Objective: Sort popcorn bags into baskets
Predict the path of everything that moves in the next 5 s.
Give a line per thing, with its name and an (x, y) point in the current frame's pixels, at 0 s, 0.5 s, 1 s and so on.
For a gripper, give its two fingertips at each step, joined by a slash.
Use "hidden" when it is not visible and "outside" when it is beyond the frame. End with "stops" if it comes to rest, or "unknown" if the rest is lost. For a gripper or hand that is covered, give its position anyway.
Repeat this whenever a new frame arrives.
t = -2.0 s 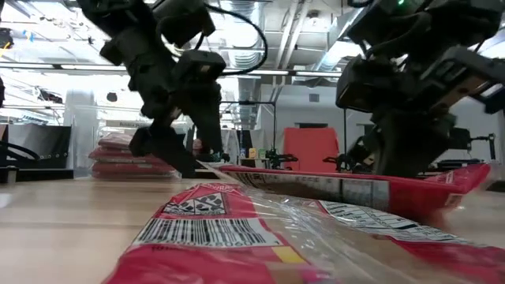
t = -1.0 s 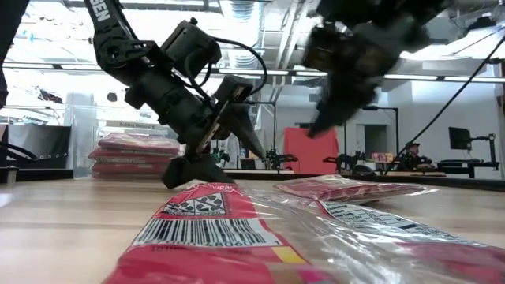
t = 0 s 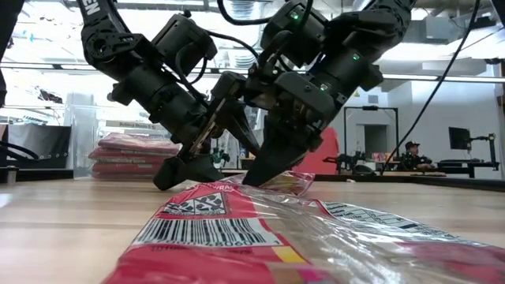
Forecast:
red plastic-wrapped popcorn bag: (267, 185) (282, 185) (277, 186) (258, 182) (245, 168) (213, 115) (181, 62) (164, 71) (150, 96) (141, 115) (140, 128)
robot's left gripper: (238, 186)/(264, 154) (249, 174)/(251, 172) (257, 166)/(257, 165) (242, 183)/(263, 158) (247, 176)/(249, 174) (263, 76)/(264, 74) (190, 47)/(191, 46) (145, 70)/(146, 70) (144, 91)/(144, 91) (152, 110)/(152, 110) (153, 117)/(151, 113)
robot's right gripper: (248, 186)/(248, 186) (259, 138)/(259, 138) (318, 134)/(318, 134) (303, 196)/(303, 196) (297, 169)/(296, 170) (340, 63)/(340, 64) (357, 69)/(357, 69) (359, 100)/(358, 100) (354, 108)/(354, 108) stops

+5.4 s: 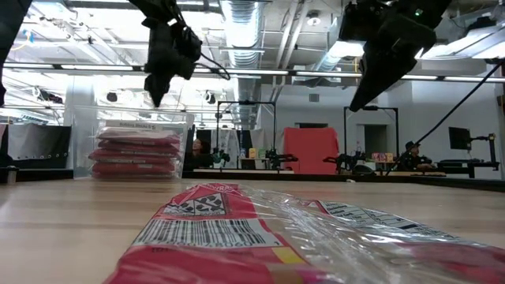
red plastic-wrapped popcorn bag: (296, 241) (296, 241) (297, 240) (292, 230) (252, 207) (212, 184) (218, 186) (223, 189) (216, 187) (209, 186) (248, 186)
robot's left gripper: (156, 109)/(157, 104) (185, 45)/(183, 36) (161, 66)/(161, 66) (180, 89)/(181, 85) (176, 126)/(194, 110) (168, 178)/(194, 151) (176, 171)/(201, 142) (182, 176)/(207, 147) (202, 185)/(227, 154) (202, 186)/(227, 157) (207, 179)/(208, 178)
robot's right gripper: (354, 108)/(354, 108) (312, 99)/(312, 100) (287, 148)/(286, 148) (255, 196)/(255, 196) (247, 193)/(248, 193) (248, 194)/(248, 194) (229, 172)/(230, 173) (255, 155)/(255, 155) (269, 189)/(269, 188) (237, 186)/(238, 186) (242, 167)/(242, 167)

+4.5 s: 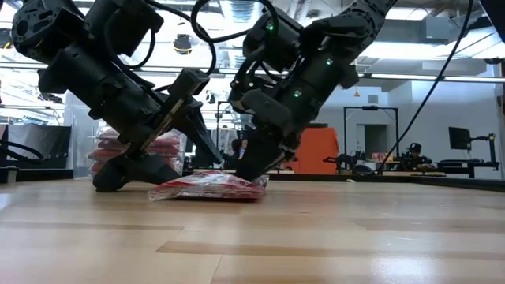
red plastic-wrapped popcorn bag: (209, 186) (248, 186) (248, 187) (233, 184) (219, 181) (229, 176) (225, 114) (192, 62) (156, 71) (145, 95) (140, 115)
robot's left gripper: (202, 186)/(227, 157) (207, 179)/(208, 178) (224, 142)/(224, 142) (200, 173)/(223, 149) (212, 196)/(247, 160) (224, 187)/(228, 183) (238, 105)/(238, 104) (189, 57)/(189, 56) (147, 70)/(148, 70) (139, 94)/(139, 94) (139, 109)/(139, 109)
robot's right gripper: (237, 186)/(238, 186) (242, 167)/(242, 167) (281, 99)/(281, 99) (292, 154)/(292, 155) (272, 196)/(272, 196) (277, 140)/(277, 141) (316, 74)/(316, 74) (324, 88)/(324, 89) stops

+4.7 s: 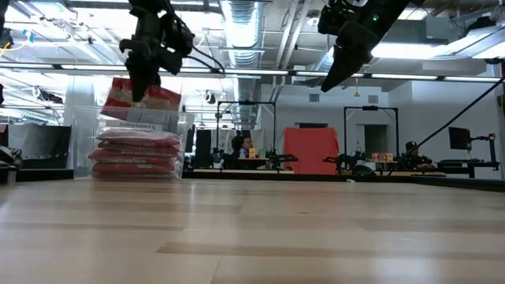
red plastic-wrapped popcorn bag: (141, 104) (140, 122) (139, 133) stops
robot's left gripper: (139, 101)/(138, 101) (140, 111)/(138, 110) (142, 101)/(140, 101) (200, 6)/outside (181, 21)/(182, 16) (129, 8)/(129, 8) (142, 62)/(142, 62) (143, 84)/(143, 84) (143, 87)/(143, 87) stops
robot's right gripper: (324, 89)/(324, 90) (324, 90)/(324, 90) (324, 92)/(324, 92) (301, 32)/(301, 33) (343, 23)/(342, 25) (369, 17)/(368, 19) (375, 63)/(375, 64) (379, 91)/(379, 92) (380, 120)/(380, 125) (388, 138)/(390, 144) (388, 138)/(390, 144)

